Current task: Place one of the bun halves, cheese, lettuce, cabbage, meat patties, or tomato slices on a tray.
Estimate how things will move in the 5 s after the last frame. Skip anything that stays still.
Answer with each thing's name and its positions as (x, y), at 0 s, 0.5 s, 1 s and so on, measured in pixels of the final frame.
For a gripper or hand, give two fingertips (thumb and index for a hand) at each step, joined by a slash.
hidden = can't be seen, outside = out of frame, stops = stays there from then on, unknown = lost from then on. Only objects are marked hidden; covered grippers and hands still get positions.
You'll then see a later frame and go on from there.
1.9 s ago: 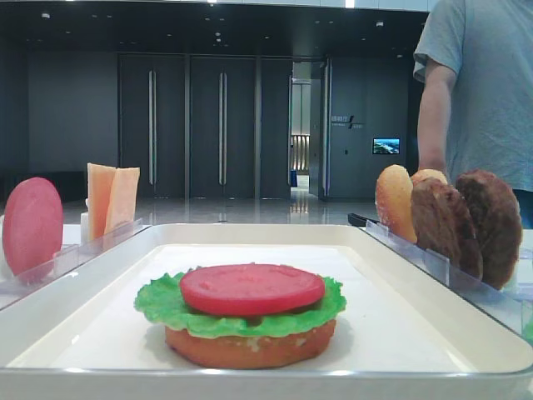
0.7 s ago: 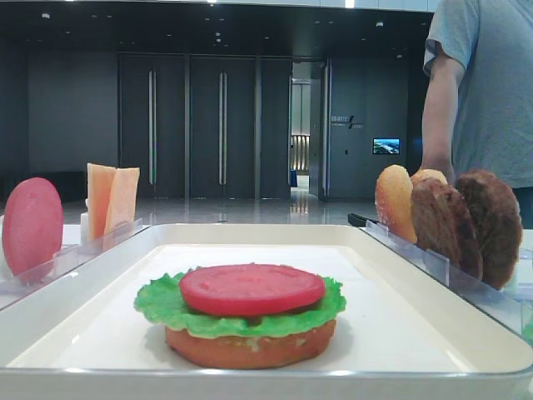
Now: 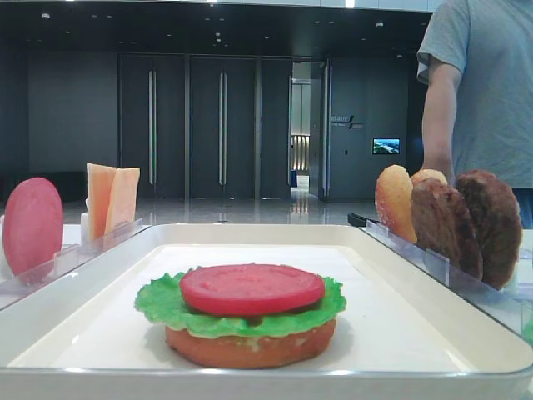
human hand: (453, 193)/(436, 210) (453, 193)/(436, 210) (451, 193)/(433, 210) (450, 193)/(433, 210) (449, 193)/(432, 210) (448, 193)/(432, 210) (448, 193)/(431, 210) (449, 193)/(432, 210) (451, 193)/(434, 210) (441, 197)/(427, 213) (429, 202)/(418, 217)
robot's right gripper: outside outside outside outside outside outside outside (493, 67)/outside (438, 71)/(511, 82) (380, 101)/(451, 109) (371, 128)/(440, 130)

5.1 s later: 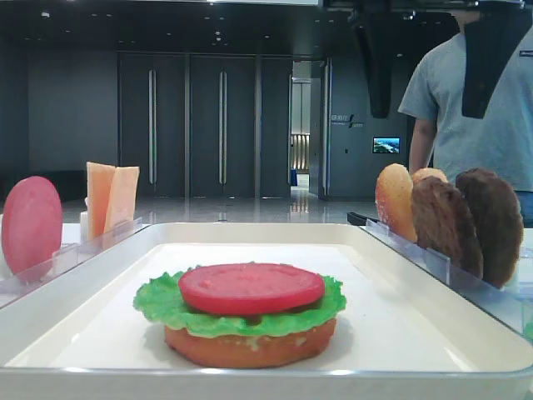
human hand: (428, 202)/(417, 217) (455, 173)/(448, 186) (506, 120)/(507, 131) (448, 195)/(436, 210) (471, 181)/(459, 198) (384, 213)/(365, 219) (370, 215)/(353, 219) (373, 201)/(357, 205) (377, 186)/(362, 190) (373, 191)/(360, 195) (362, 213)/(351, 219)
robot's right gripper: (373, 136)/(442, 136) (371, 164)/(439, 163) (363, 188)/(431, 187) (366, 189)/(434, 187) (368, 189)/(435, 187) (368, 189)/(435, 187) (370, 210)/(438, 206) (375, 226)/(442, 220) (382, 225)/(437, 220) (400, 222)/(432, 218) (413, 220)/(430, 217)

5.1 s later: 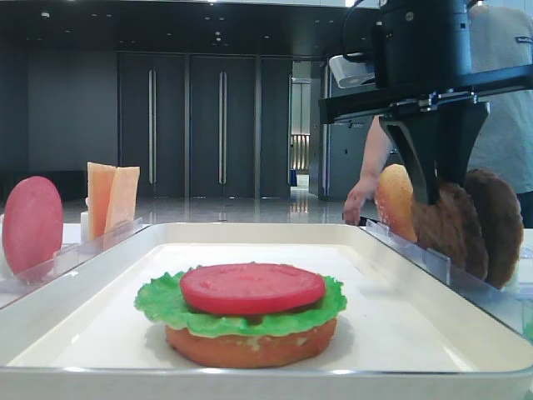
brown meat patty: (450, 233) (460, 216) (457, 190) (442, 154) (409, 108) (346, 77) (265, 82) (244, 97) (223, 113) (219, 154) (222, 199)
human hand: (359, 218)/(349, 224) (373, 217)/(358, 217) outside (502, 196)/(491, 212) outside outside (523, 202)/(510, 215) outside outside outside outside
robot's right gripper: (414, 220)/(430, 217) (426, 212)/(442, 209) (423, 180)/(441, 178) (407, 147)/(425, 146) (386, 78)/(404, 80) (327, 45)/(347, 52) (235, 56)/(255, 68) (199, 82)/(219, 98) (224, 89)/(240, 106) (225, 120)/(241, 136) (224, 165)/(240, 180)

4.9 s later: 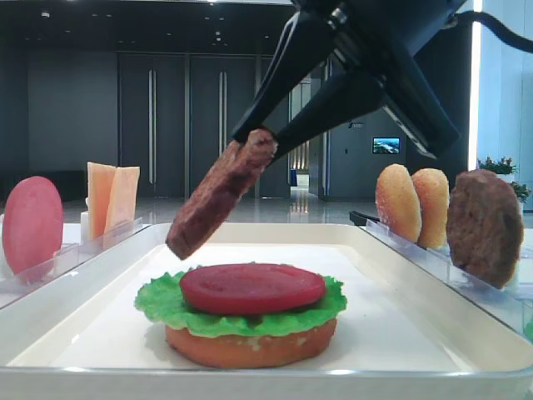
brown meat patty: (222, 193) (223, 228) (227, 232) (230, 234) (239, 240) (252, 262) (257, 277) stops
robot's right gripper: (224, 160)/(240, 175) (224, 192)/(240, 206) (229, 197)/(245, 211) (231, 199)/(248, 213) (228, 199)/(269, 231) (228, 201)/(295, 249) (253, 219)/(331, 265) (297, 193)/(377, 227) (341, 166)/(422, 189) (392, 160)/(474, 171) (412, 116)/(487, 122)

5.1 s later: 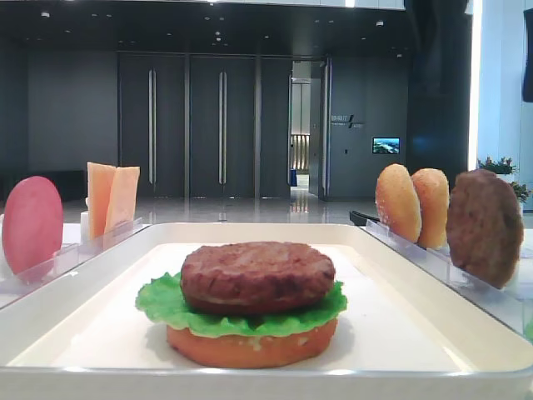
robot's right gripper: (429, 115)/(503, 121) outside outside outside outside outside stops

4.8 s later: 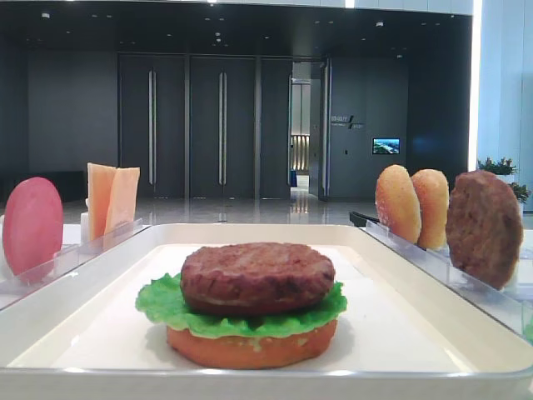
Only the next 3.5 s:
human hand: outside (471, 175)/(438, 174) (530, 225)/(516, 231) outside outside (460, 192)/(442, 199) (427, 186)/(401, 189) (437, 200)/(416, 208)

